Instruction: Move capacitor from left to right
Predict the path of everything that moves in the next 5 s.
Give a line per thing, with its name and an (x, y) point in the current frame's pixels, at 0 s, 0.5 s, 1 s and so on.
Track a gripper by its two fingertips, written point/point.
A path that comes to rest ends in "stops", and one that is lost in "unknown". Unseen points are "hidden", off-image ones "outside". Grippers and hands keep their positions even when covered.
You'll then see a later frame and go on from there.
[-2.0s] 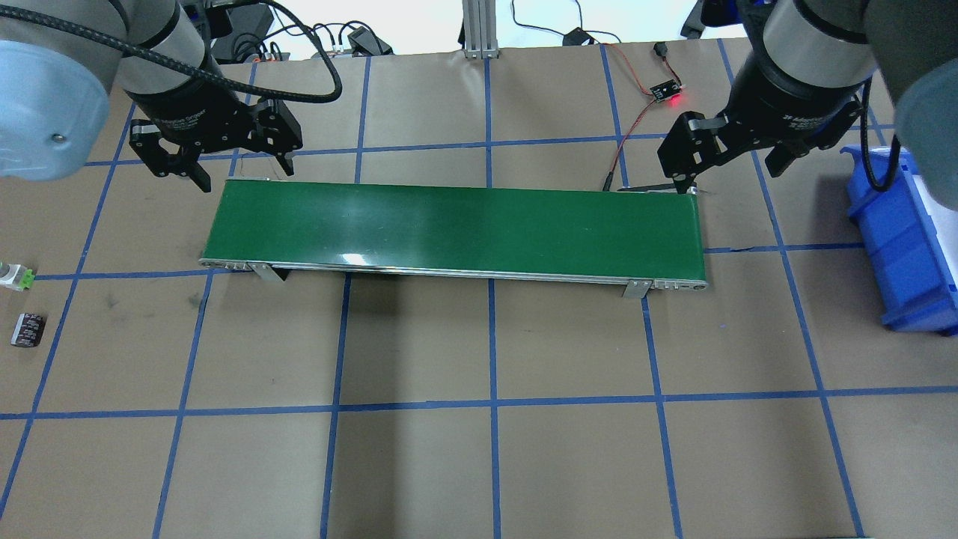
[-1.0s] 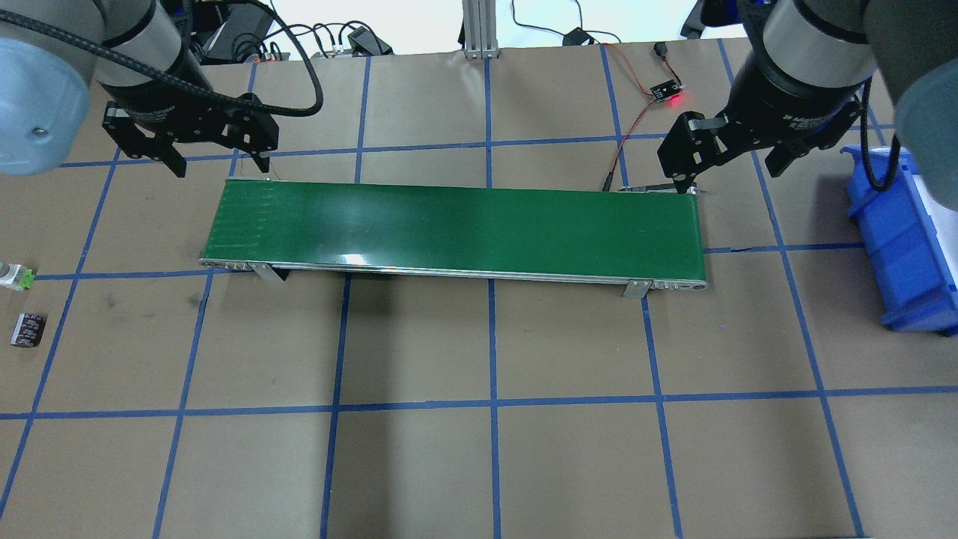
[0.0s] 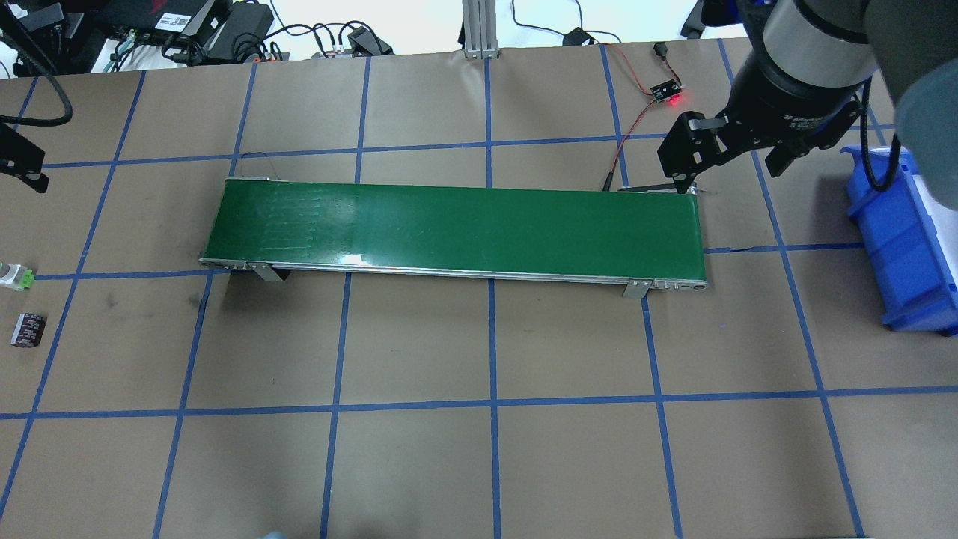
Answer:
black capacitor: (28, 329) (28, 329) (28, 329) (28, 329) (28, 329) (28, 329) (28, 329) (28, 329) (17, 328) (72, 283) (139, 230)
robot's left gripper: outside/(42, 189) outside outside/(16, 286) outside/(35, 308) outside/(43, 319) (3, 322)/(49, 325) (14, 327)/(56, 330) (21, 330)/(56, 332) (20, 331)/(36, 332) (17, 296)/(35, 297) (123, 226)/(143, 226)

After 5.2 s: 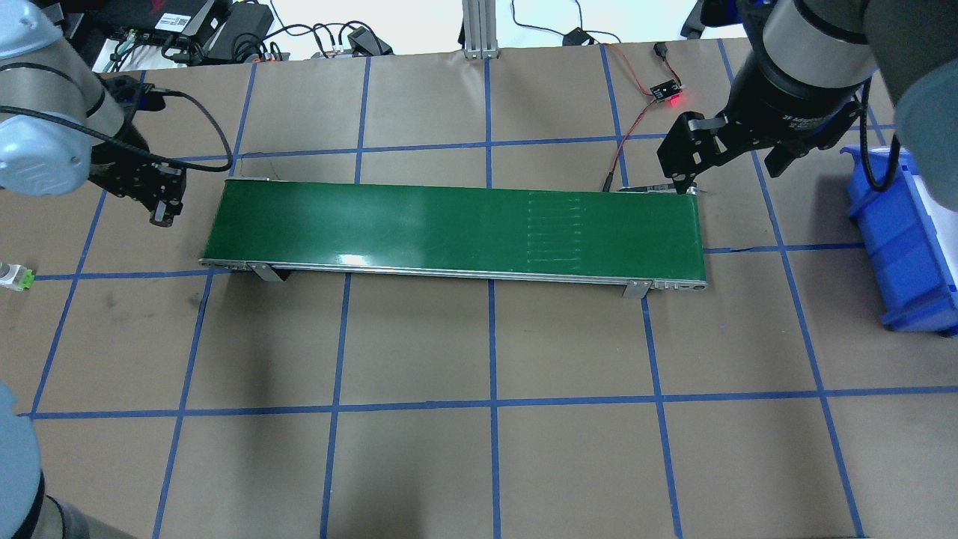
black capacitor: (165, 210) (228, 207) (239, 206) (249, 203) (257, 199) (270, 197) (293, 198) (316, 199) (343, 201) (368, 202) (393, 202)
robot's left gripper: (158, 211)/(178, 212) (221, 209)/(240, 210) (232, 211)/(251, 212) (243, 205)/(261, 206) (247, 197)/(268, 197) (246, 190)/(287, 187) (246, 186)/(305, 182) (215, 181)/(287, 175) (228, 161)/(305, 158) (229, 144)/(306, 140) (239, 143)/(316, 136)
robot's right gripper: (680, 184)/(764, 170) (683, 196)/(768, 182) (686, 196)/(772, 181) (676, 198)/(757, 184) (666, 203)/(744, 190) (659, 194)/(734, 182) (654, 191)/(728, 179) (642, 177)/(713, 167) (613, 166)/(676, 159) (607, 162)/(664, 159) (617, 202)/(669, 203)

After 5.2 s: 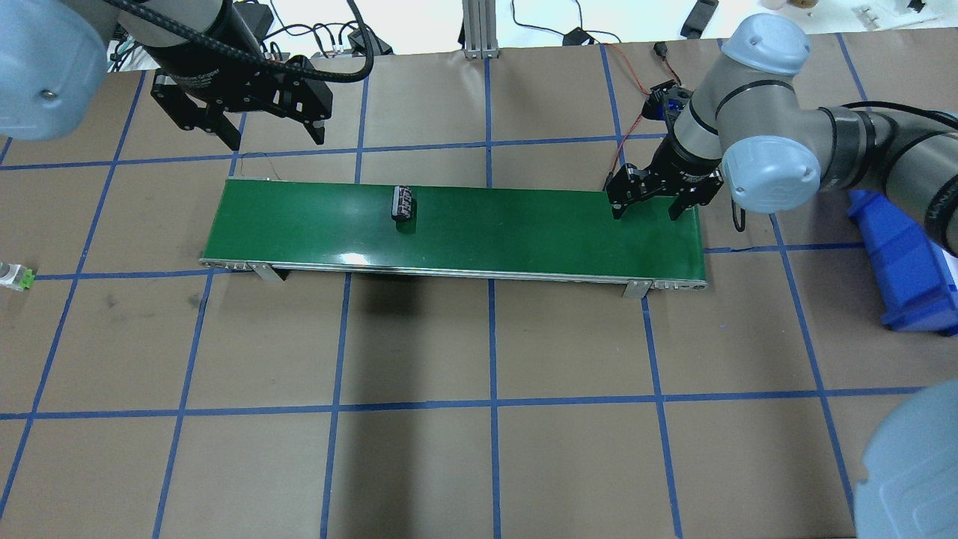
black capacitor: (403, 202) (427, 203) (452, 204) (477, 205) (502, 206) (528, 207) (555, 209) (580, 210) (607, 211) (634, 213) (653, 208)
robot's right gripper: (617, 212)/(669, 213) (617, 218)/(669, 223) (615, 212)/(668, 217) (614, 212)/(667, 218) (613, 213)/(665, 218) (606, 209)/(657, 216) (604, 204)/(656, 210) (594, 204)/(646, 208) (601, 209)/(653, 212) (614, 214)/(664, 214) (638, 218)/(657, 217)

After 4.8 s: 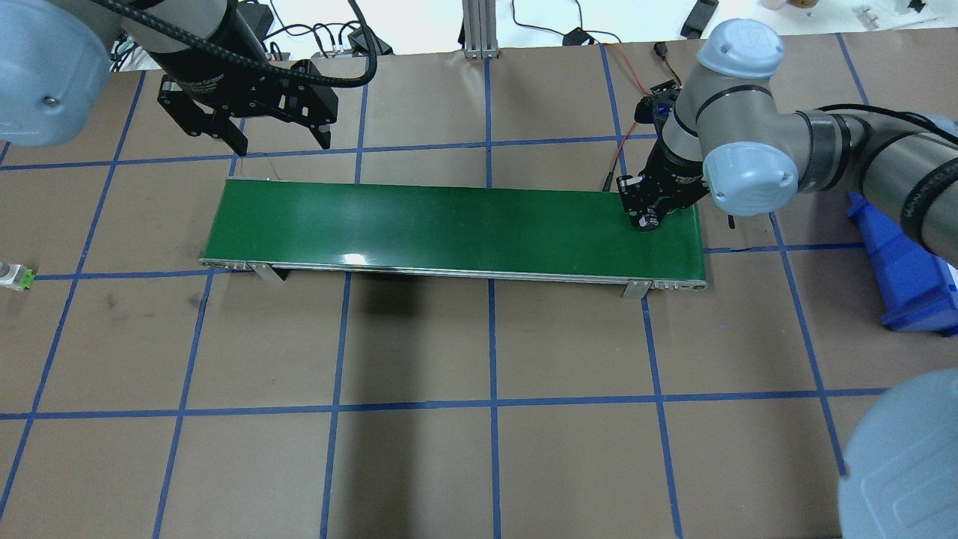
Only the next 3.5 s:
black capacitor: (645, 213) (692, 193) (825, 167) (945, 185) (950, 217) (946, 232) stops
robot's right gripper: (631, 218)/(658, 217) (664, 201)/(684, 200) (806, 169)/(827, 163) (950, 188)/outside (948, 229)/outside (949, 223)/outside (871, 186)/(923, 159) (736, 179)/(805, 162)

